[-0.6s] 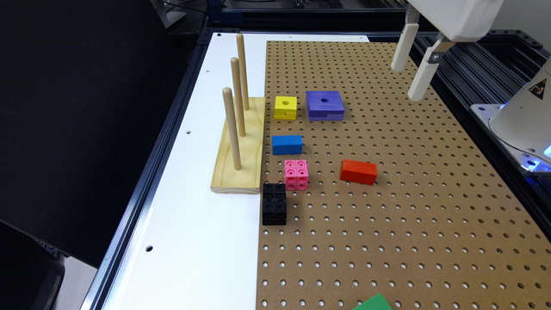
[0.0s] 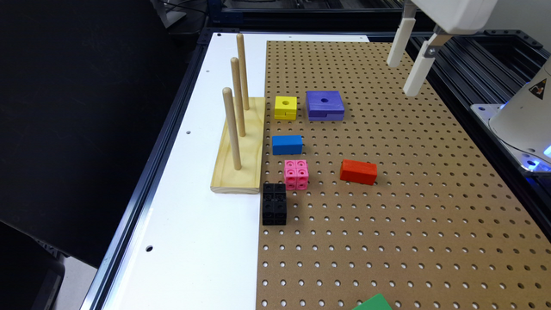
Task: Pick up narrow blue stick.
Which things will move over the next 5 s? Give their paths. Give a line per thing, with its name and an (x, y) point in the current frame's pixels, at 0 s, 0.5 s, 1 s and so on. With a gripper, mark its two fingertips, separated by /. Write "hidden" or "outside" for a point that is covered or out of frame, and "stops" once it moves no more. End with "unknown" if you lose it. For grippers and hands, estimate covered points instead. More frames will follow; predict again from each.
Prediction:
white two-finger gripper: (410, 94)/(393, 65) (391, 97)/(376, 68) (373, 101)/(360, 71) (361, 102)/(349, 71) (340, 102)/(331, 72) (328, 101)/(321, 71) (315, 109)/(310, 80) (302, 117)/(300, 89) (300, 127)/(298, 99) (299, 137)/(296, 108) (297, 150)/(295, 121)

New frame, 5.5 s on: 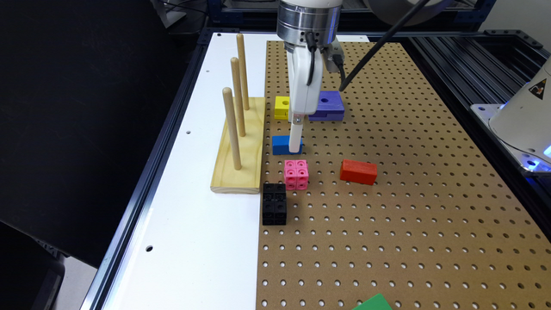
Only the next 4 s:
narrow blue block: (288, 145) (288, 145) (288, 145) (287, 145) (287, 145) (286, 134) (288, 116) (290, 98) (294, 85)
white two-finger gripper: (294, 151)/(292, 123) (291, 163)/(290, 135) (289, 164)/(288, 137) (289, 157)/(288, 143) (289, 157)/(288, 143) (288, 147)/(288, 133) (289, 129)/(289, 115) (293, 112)/(292, 97) (297, 99)/(295, 84)

